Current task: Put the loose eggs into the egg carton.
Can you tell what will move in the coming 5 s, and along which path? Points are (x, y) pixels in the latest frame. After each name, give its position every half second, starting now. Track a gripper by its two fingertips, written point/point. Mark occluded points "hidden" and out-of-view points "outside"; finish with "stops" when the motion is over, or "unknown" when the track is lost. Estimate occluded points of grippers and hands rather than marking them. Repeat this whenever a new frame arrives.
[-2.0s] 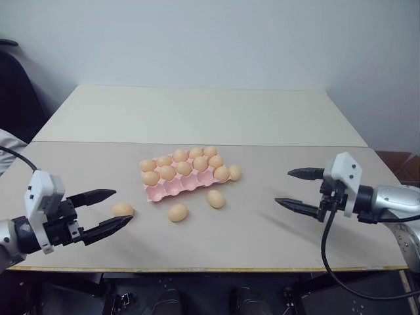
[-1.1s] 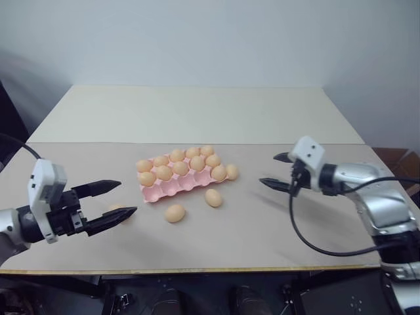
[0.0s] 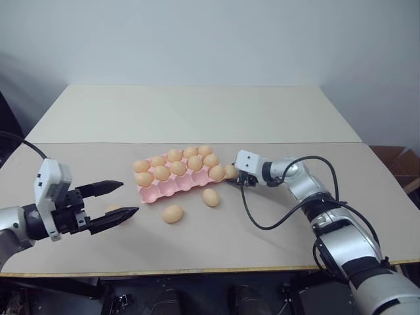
brown egg: (231, 172) (227, 154) (197, 175) (198, 175) (198, 176) (201, 176) (198, 176) (199, 176) stops
brown egg: (211, 198) (204, 198) (207, 198) (208, 197) (208, 197) (211, 196) (196, 184) (184, 180) stops
left gripper: (124, 183)/(139, 208) (125, 180)/(140, 205) (123, 184)/(139, 209) (109, 187)/(125, 212) (105, 187)/(122, 212) (112, 186)/(129, 211) (112, 187)/(129, 212) (109, 187)/(127, 212) (110, 188)/(128, 212) (112, 189)/(129, 214) (126, 190)/(142, 216)
right gripper: (232, 164)/(226, 180) (228, 145)/(222, 163) (199, 164)/(192, 179) (252, 169)/(244, 195) (254, 175)/(246, 203) (211, 184)/(200, 207) (201, 175)/(192, 193) (189, 171)/(180, 187) (213, 165)/(201, 185) (244, 172)/(236, 198) (268, 177)/(264, 209)

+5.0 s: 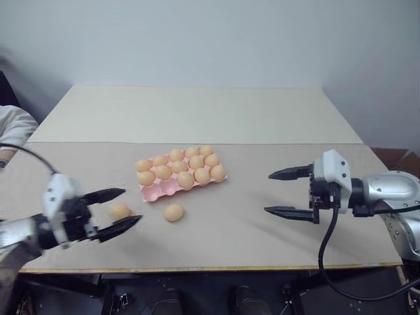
brown egg: (119, 212) (120, 212) (119, 210) (115, 204) (127, 177) (167, 183) (165, 185) (169, 185) stops
brown egg: (174, 213) (175, 212) (176, 212) (176, 212) (177, 212) (175, 213) (171, 213) (175, 212) (174, 212) (169, 208) (155, 195)
left gripper: (126, 190)/(142, 216) (109, 194)/(130, 213) (105, 197)/(126, 212) (108, 194)/(127, 207) (127, 169)/(143, 182) (164, 169)/(177, 184) (125, 159)/(143, 180) (118, 182)/(135, 206) (159, 194)/(174, 218) (168, 196)/(179, 214) (144, 189)/(157, 205)
right gripper: (268, 177)/(264, 209) (266, 178)/(262, 211) (266, 178)/(261, 211) (264, 177)/(259, 211) (264, 176)/(257, 210) (263, 176)/(255, 209) (267, 173)/(259, 205) (270, 174)/(262, 204) stops

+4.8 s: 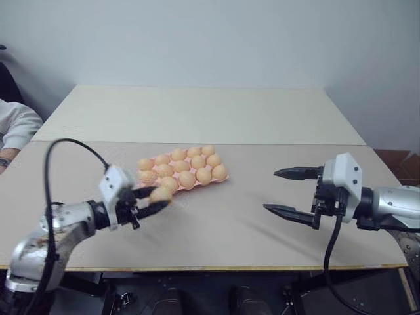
brown egg: (161, 197) (145, 192) (130, 187) (113, 182) (107, 173) (107, 168) (108, 169) hidden hidden (107, 178) (116, 169)
left gripper: (158, 188)/(169, 202) (123, 190)/(139, 208) (88, 192)/(109, 214) (90, 183)/(114, 201) (84, 172)/(112, 180) (87, 166)/(114, 170) (91, 159)/(117, 165) (106, 158)/(130, 163) (107, 161)/(130, 167) (102, 168)/(124, 174) (119, 161)/(134, 169)

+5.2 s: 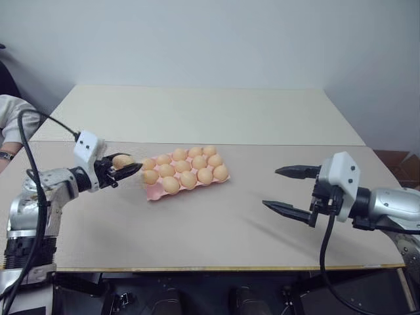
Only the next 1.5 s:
brown egg: (123, 163) (149, 179) (152, 191) (151, 191)
left gripper: (130, 155)/(142, 164) (157, 171)/(167, 183) (129, 171)/(146, 190) (101, 177)/(121, 196)

